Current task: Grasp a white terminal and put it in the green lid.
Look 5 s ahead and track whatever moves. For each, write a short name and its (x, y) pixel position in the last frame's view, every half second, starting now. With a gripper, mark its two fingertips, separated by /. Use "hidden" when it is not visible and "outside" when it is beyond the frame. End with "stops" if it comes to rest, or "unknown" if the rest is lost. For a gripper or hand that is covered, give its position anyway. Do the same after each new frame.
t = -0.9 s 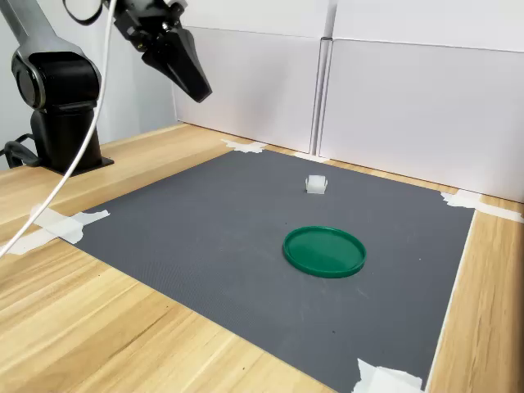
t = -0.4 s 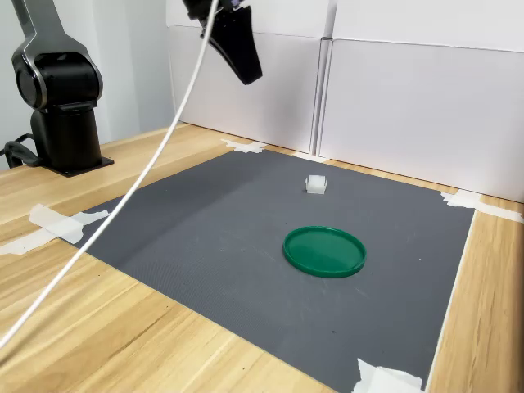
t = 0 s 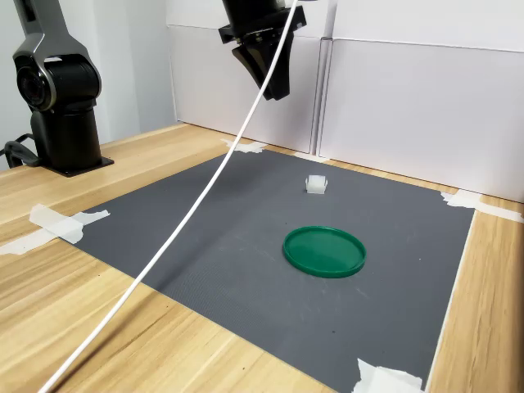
white terminal: (316, 184) (316, 184) (316, 184) (316, 184) (316, 184) (316, 184) (314, 187) (321, 184) (321, 196) (315, 224) (319, 259)
gripper: (273, 97)/(282, 97) (269, 104)/(295, 109) (299, 116)/(328, 123) (298, 146)/(332, 154) (301, 162)/(333, 172) (300, 179)/(327, 190) (308, 184)/(322, 190) (330, 169)/(344, 175) (313, 202)/(325, 212) (306, 211)/(326, 226) (317, 183)/(352, 203)

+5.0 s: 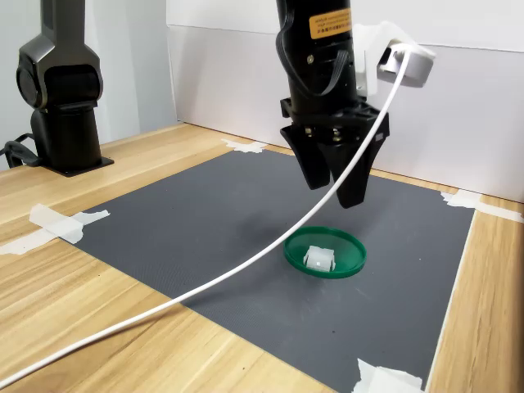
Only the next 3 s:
gripper: (317, 183)/(352, 203) (313, 174)/(329, 184) (309, 204)/(309, 204) (292, 95)/(292, 95) outside (184, 15)/(184, 15) (162, 66)/(162, 66)

